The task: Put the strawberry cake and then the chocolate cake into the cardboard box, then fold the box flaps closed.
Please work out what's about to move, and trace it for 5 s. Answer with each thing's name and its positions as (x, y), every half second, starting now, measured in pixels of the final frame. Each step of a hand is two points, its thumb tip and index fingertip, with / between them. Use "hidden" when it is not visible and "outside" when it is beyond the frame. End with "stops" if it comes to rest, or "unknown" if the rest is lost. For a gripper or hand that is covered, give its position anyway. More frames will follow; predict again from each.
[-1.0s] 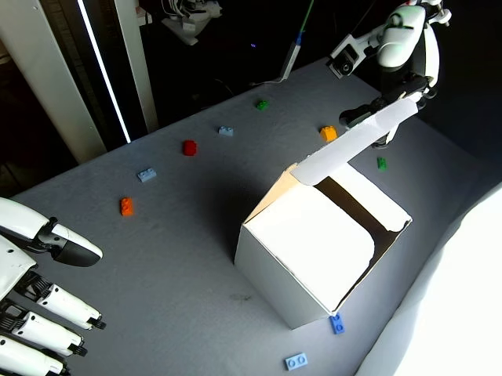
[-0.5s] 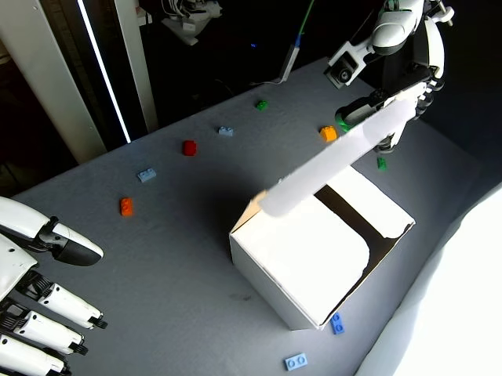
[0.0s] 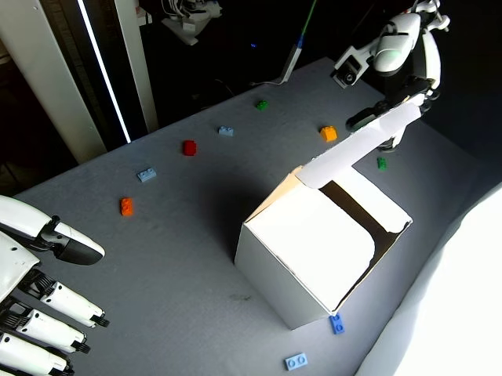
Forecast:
white cardboard box: (323, 225) (320, 219) (317, 212) (313, 207) (309, 204) (304, 202) (300, 201) (298, 201) (307, 203) (318, 212) (322, 222)
right robot hand: (385, 67)/(351, 127) (381, 56)/(346, 120) (377, 45)/(341, 113) (366, 29)/(335, 103) (362, 12)/(331, 96) (345, 31)/(318, 101) (304, 39)/(292, 98) (281, 40)/(275, 95) (312, 25)/(296, 92) (355, 16)/(313, 97) (357, 34)/(318, 118)

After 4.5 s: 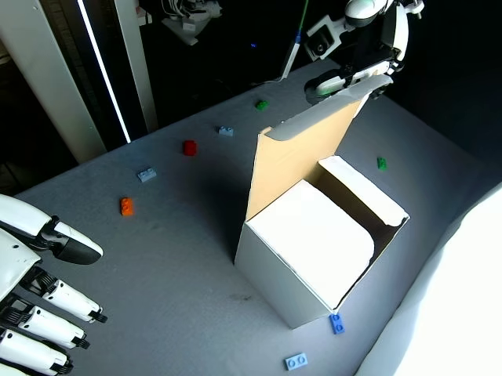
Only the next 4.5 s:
white cardboard box: (318, 212) (322, 222) (327, 231) (326, 236) stops
left robot hand: (100, 255)/(104, 318) (102, 252)/(105, 317) (103, 249)/(106, 317) (104, 248)/(107, 316) (104, 249)/(107, 316) (103, 251)/(106, 316) (103, 250)/(108, 317) (106, 248)/(110, 315) (107, 244)/(102, 307) (109, 240)/(90, 298)
right robot hand: (355, 16)/(313, 97) (357, 34)/(318, 118) (359, 53)/(322, 139) (362, 88)/(325, 172) (353, 118)/(316, 196) (338, 116)/(302, 191) (344, 76)/(317, 161) (325, 57)/(321, 131) (299, 56)/(315, 106) (287, 52)/(316, 86)

